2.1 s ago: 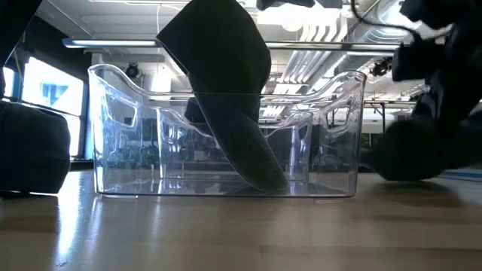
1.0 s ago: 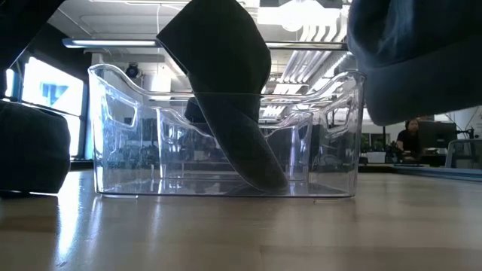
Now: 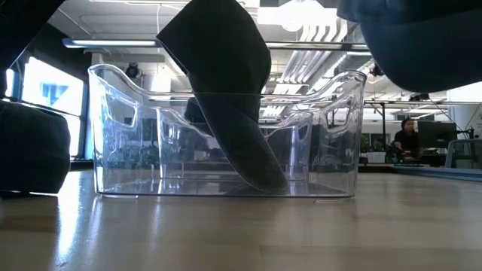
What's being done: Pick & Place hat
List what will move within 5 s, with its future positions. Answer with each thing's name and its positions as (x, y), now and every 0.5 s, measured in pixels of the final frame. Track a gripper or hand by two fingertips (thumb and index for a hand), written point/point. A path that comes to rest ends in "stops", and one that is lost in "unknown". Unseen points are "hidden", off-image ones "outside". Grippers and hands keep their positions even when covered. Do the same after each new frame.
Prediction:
dark blue-gray baseball cap: (418, 34) (404, 32) (375, 35) (357, 36) (374, 32) (422, 2) (405, 2) hidden hidden hidden (419, 1)

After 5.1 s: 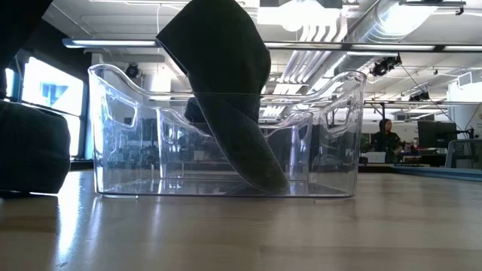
dark blue-gray baseball cap: (419, 1) (392, 2) hidden hidden hidden hidden hidden (432, 4) hidden hidden hidden

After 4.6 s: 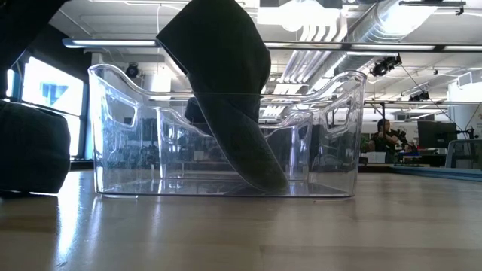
dark blue-gray baseball cap: hidden hidden (399, 21) (404, 19) (410, 16) (400, 16) (327, 29) (255, 49) (252, 59) (254, 92) (255, 96)
bystander's hand: outside outside outside outside outside outside outside outside (450, 162)/(451, 168) (402, 161)/(401, 166) outside
robot's left gripper: outside outside outside outside outside outside outside (281, 25)/(281, 25) (275, 23)/(275, 23) (285, 42)/(285, 42) (291, 56)/(291, 56)

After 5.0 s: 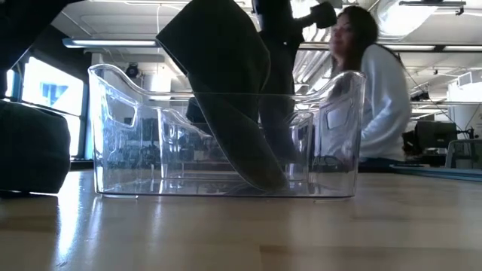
dark blue-gray baseball cap: (255, 96) (251, 113) (249, 122) (248, 125) (248, 126) (247, 128) (247, 130) stops
robot's left gripper: (291, 56)/(291, 56) (278, 66)/(278, 66) (264, 75)/(282, 71) (237, 59)/(261, 55) (289, 29)/(301, 22) (278, 74)/(279, 74) (252, 77)/(252, 77) (239, 64)/(239, 64) (260, 62)/(260, 62) (244, 81)/(244, 81) outside

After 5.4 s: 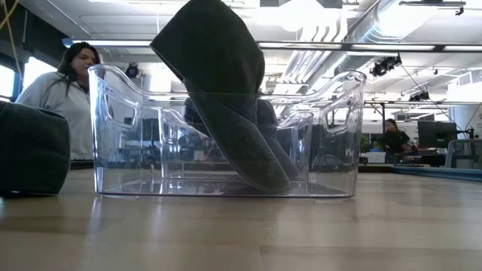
dark green baseball cap: (30, 148) (30, 148) (30, 148) (30, 148) (32, 106) (39, 47) hidden hidden hidden hidden hidden

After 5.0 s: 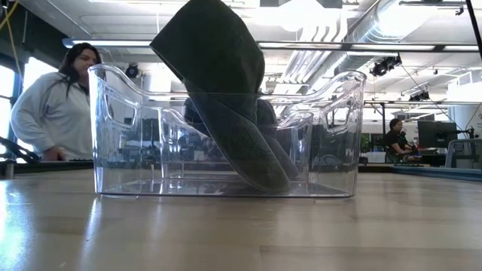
bystander's hand: (66, 155)/(61, 161) (66, 155)/(61, 161) (65, 155)/(60, 161) (66, 155)/(61, 161) (66, 155)/(61, 161) (66, 155)/(61, 161) (66, 155)/(61, 161) (66, 156)/(62, 161) (66, 156)/(62, 161) (66, 154)/(61, 161) (75, 151)/(71, 159)

